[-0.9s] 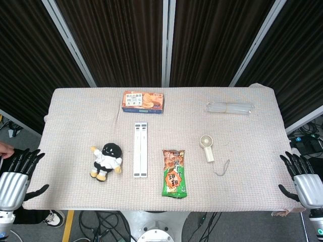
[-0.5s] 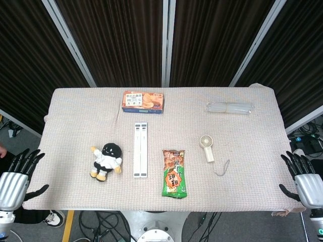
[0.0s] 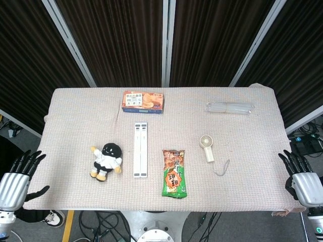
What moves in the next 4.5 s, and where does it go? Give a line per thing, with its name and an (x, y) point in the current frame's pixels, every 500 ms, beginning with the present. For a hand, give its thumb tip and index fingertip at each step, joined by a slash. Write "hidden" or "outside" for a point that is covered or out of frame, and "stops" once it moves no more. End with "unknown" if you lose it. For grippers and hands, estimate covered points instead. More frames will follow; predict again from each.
left robot hand: (49, 187)/(45, 155) (48, 187)/(45, 156) (44, 186)/(41, 155) (41, 185)/(37, 154) (39, 184)/(35, 153) (40, 183)/(35, 152) (40, 183)/(35, 152) (40, 183)/(35, 152) (43, 182)/(39, 151) (44, 183)/(39, 152)
right robot hand: (289, 180)/(279, 154) (274, 176)/(262, 155) (246, 171)/(234, 153) (225, 167)/(213, 151) (220, 166)/(209, 149) (220, 167)/(208, 148) (218, 164)/(208, 148) (215, 163)/(206, 148) (227, 157)/(216, 138) (260, 167)/(252, 145)

